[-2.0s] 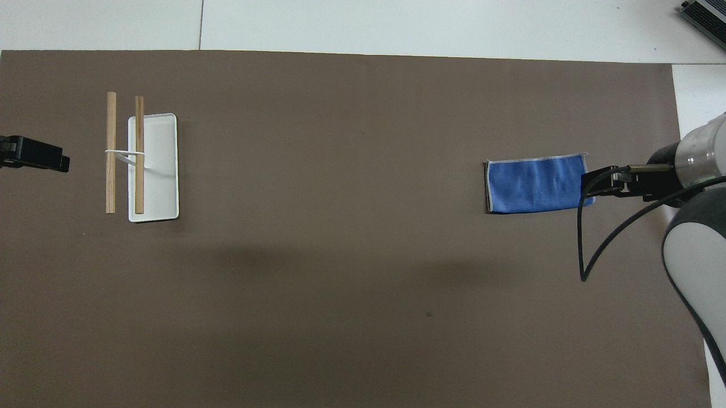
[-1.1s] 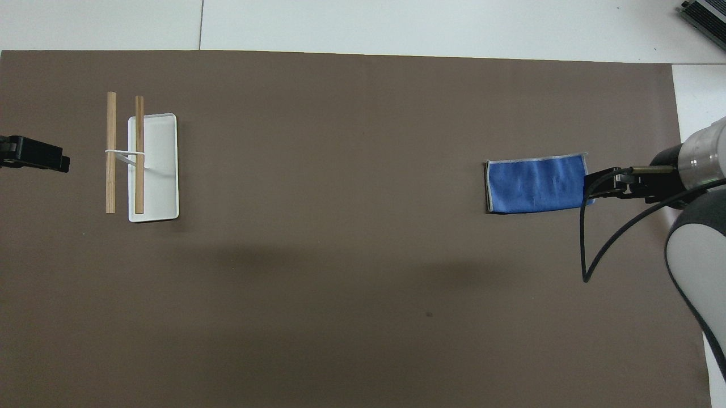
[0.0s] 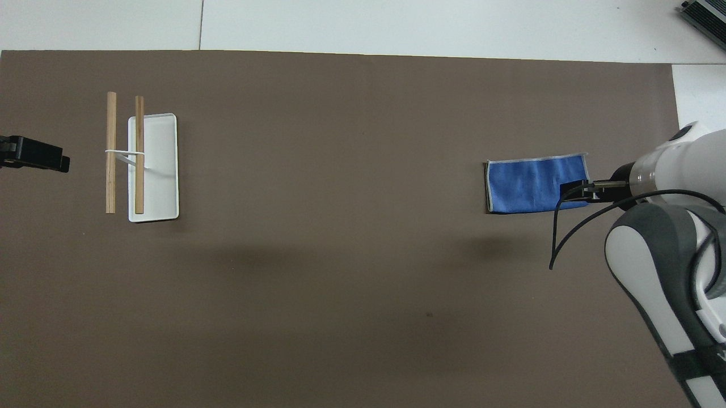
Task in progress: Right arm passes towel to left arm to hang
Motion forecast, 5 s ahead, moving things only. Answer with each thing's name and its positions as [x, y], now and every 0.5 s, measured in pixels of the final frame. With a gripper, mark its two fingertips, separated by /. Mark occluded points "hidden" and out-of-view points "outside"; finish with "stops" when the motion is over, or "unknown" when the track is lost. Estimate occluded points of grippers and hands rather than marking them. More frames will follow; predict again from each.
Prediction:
blue towel: [538, 184] [538, 184] [538, 184] [537, 183] [535, 182] [531, 181] [471, 166] [423, 154] [364, 146] [334, 141] [314, 137]
robot's left gripper: [63, 164]/[0, 161] [63, 164]/[0, 161] [63, 164]/[0, 161] [63, 164]/[0, 161] [63, 164]/[0, 161] [63, 164]/[0, 161] [63, 164]/[0, 161] [63, 164]/[0, 161] [67, 165]/[5, 161] [76, 170]/[15, 166] [146, 167]/[109, 182]
robot's right gripper: [602, 196]/[557, 195] [572, 187]/[532, 186] [559, 191]/[522, 190] [555, 188]/[519, 189] [538, 186]/[529, 186] [531, 185]/[525, 185] [475, 168]/[469, 168] [406, 158]/[401, 156] [358, 150]/[353, 147] [317, 145]/[313, 140] [318, 140]/[314, 135]

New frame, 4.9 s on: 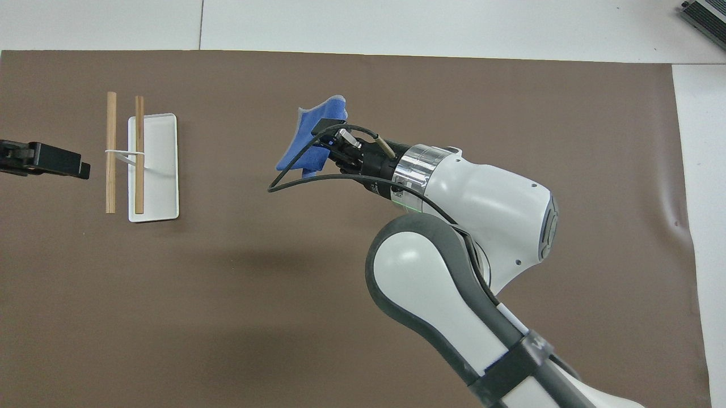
blue towel: [314, 137] [315, 136] [315, 136] [315, 136] [315, 136] [315, 136] [316, 136] [316, 136] [321, 137] [303, 155] [255, 150]
robot's left gripper: [136, 169]/[95, 180] [195, 157]/[170, 188] [273, 145]/[259, 190] [294, 141]/[285, 186] [284, 125]/[284, 172] [297, 127]/[296, 174] [299, 131]/[299, 166] [301, 139]/[300, 155] [299, 146]/[299, 147] [281, 137]/[281, 138] [232, 121]/[232, 122]
robot's right gripper: [318, 140]/[314, 134] [319, 140]/[315, 135] [319, 140]/[315, 134] [319, 140]/[315, 135] [319, 141]/[315, 136] [319, 142]/[315, 136] [319, 142]/[315, 136] [319, 142]/[316, 136] [320, 142]/[316, 136] [335, 153]/[317, 128] [365, 150]/[346, 123]

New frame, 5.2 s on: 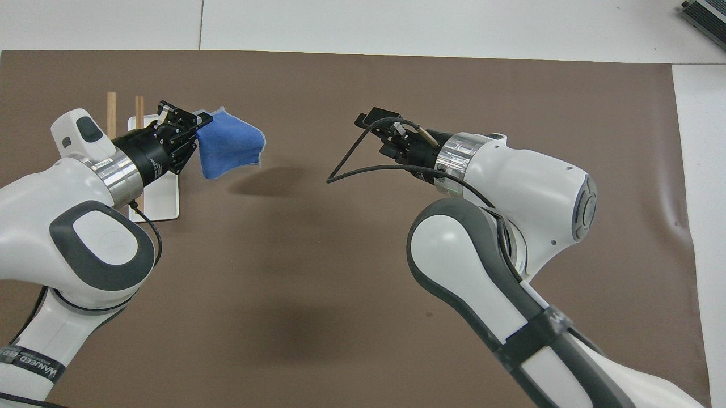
blue towel: [229, 143] [187, 144] [141, 143] [124, 144] [122, 147] [132, 151] stops
robot's left gripper: [209, 117]/[209, 118] [141, 112]/[141, 113] [75, 116]/[75, 117] [56, 130]/[56, 131] [75, 155]/[75, 156] [91, 166]/[91, 166] [99, 158]/[99, 170] [87, 132]/[90, 164] [63, 125]/[58, 157] [45, 125]/[25, 153] [55, 134]/[14, 154]
robot's right gripper: [380, 146]/[358, 120] [437, 157]/[402, 143] [536, 184]/[492, 173] [562, 192]/[512, 182] [580, 188]/[529, 177] [595, 183]/[543, 172] [642, 187]/[586, 177] [669, 197]/[611, 185] [680, 203]/[620, 190] [676, 205]/[616, 193] [669, 203]/[607, 196]

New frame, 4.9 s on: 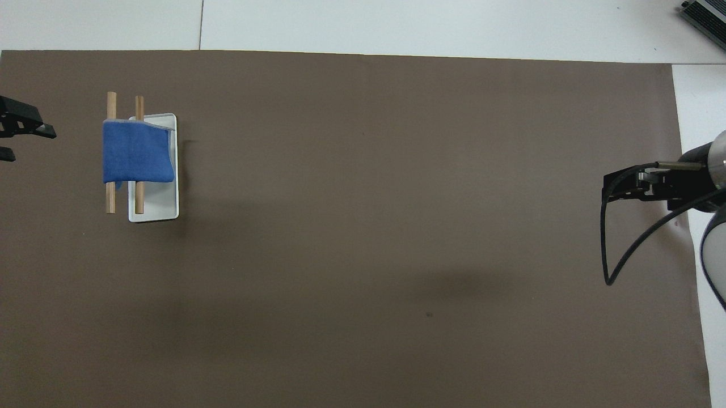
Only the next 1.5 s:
robot's left gripper: [49, 132]/[11, 154] [84, 143]/[36, 155] [68, 155]/[19, 158] [62, 139]/outside

